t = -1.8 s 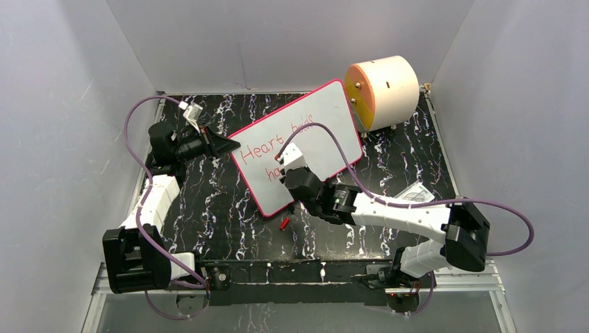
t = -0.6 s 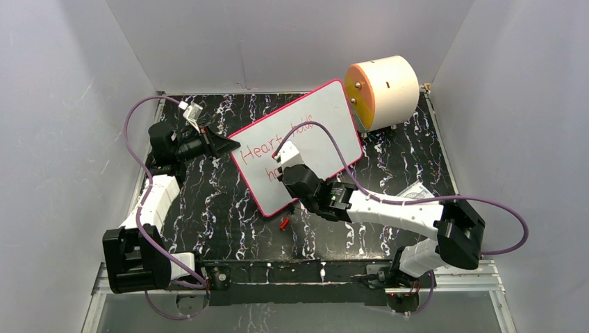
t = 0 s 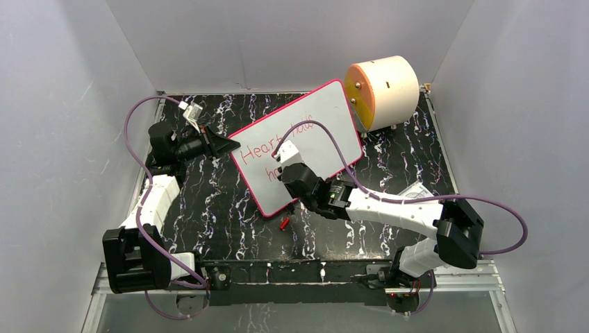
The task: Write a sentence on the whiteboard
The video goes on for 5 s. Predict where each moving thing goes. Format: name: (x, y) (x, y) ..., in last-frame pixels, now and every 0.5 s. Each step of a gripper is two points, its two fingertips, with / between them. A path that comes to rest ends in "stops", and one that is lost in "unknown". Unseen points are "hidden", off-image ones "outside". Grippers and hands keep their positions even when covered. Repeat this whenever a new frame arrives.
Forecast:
robot's left gripper: (240, 144)/(240, 144) (240, 144)/(240, 144) (240, 144)/(240, 144) (240, 144)/(240, 144) (240, 144)/(240, 144) (240, 144)/(240, 144) (240, 144)/(240, 144) (240, 144)/(240, 144) (239, 144)/(240, 144) (224, 132)/(234, 134) (228, 147)/(238, 143)
robot's right gripper: (289, 177)/(292, 175) (293, 187)/(296, 185) (294, 188)/(296, 186) (291, 177)/(293, 175) (292, 178)/(294, 176) (292, 177)/(294, 176) (294, 177)/(296, 175) (294, 182)/(297, 180) (293, 183)/(295, 182) (294, 175)/(297, 174) (294, 176)/(297, 174)

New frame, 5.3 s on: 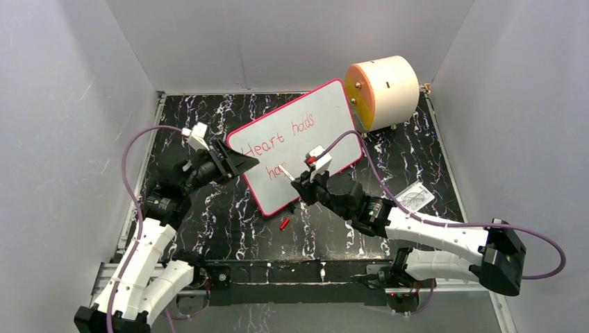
white marker with red tip: (292, 178) (289, 178) (291, 181) (292, 182) (291, 179) (291, 178) (291, 178) (291, 177) (291, 176) (305, 176) (307, 174)
robot's left gripper: (249, 165)/(258, 159) (273, 174)/(281, 167) (285, 165)/(286, 164) (282, 166)/(282, 164) (276, 164)/(276, 162) (277, 164)/(276, 162) (278, 165)/(278, 163) (278, 165)/(278, 164) (268, 164)/(273, 154) (241, 159)/(261, 156) (222, 147)/(241, 142)
robot's right gripper: (292, 181)/(294, 179) (287, 178)/(289, 176) (287, 179)/(289, 177) (286, 182)/(297, 173) (283, 182)/(296, 171) (283, 180)/(292, 172) (284, 177)/(290, 172) (286, 174)/(288, 173) (293, 176)/(295, 174) (303, 175)/(305, 173) (304, 173)/(306, 171)

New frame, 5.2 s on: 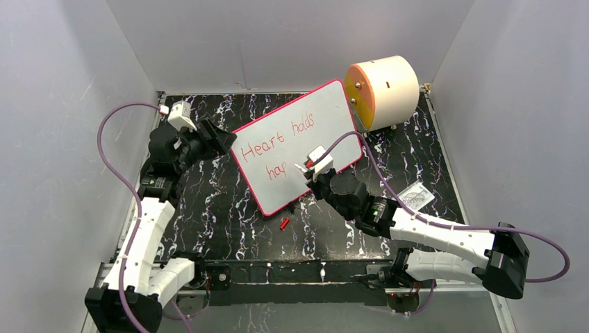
white marker with red tip: (308, 173) (308, 172) (304, 170) (298, 173) (296, 173) (294, 173) (293, 174) (293, 176) (295, 179) (298, 178) (299, 176)
robot's left gripper: (219, 138)/(235, 134) (233, 133)/(240, 131) (241, 136)/(244, 136) (243, 140)/(244, 140) stops

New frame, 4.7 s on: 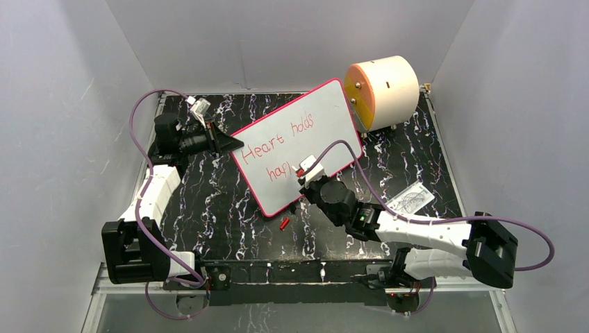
robot's right gripper: (301, 175)/(303, 174) (298, 171)/(300, 170) (297, 172)/(299, 170) (297, 169)/(299, 167) (300, 168)/(302, 167) (300, 173)/(302, 172) (300, 173)/(302, 172) (306, 165)/(308, 164) stops

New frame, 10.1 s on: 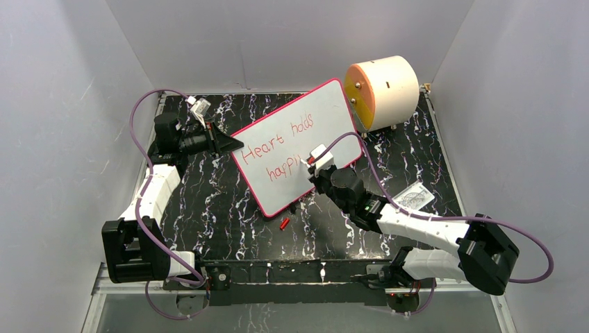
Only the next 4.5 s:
white marker with red tip: (313, 168) (313, 168) (312, 165) (313, 164) (314, 165) (318, 163) (321, 160) stops
robot's right gripper: (310, 167)/(312, 166) (310, 166)/(312, 165) (310, 163)/(311, 162) (312, 160)/(314, 159) (314, 164)/(316, 163) (316, 164)/(318, 162) (319, 157)/(321, 156) stops

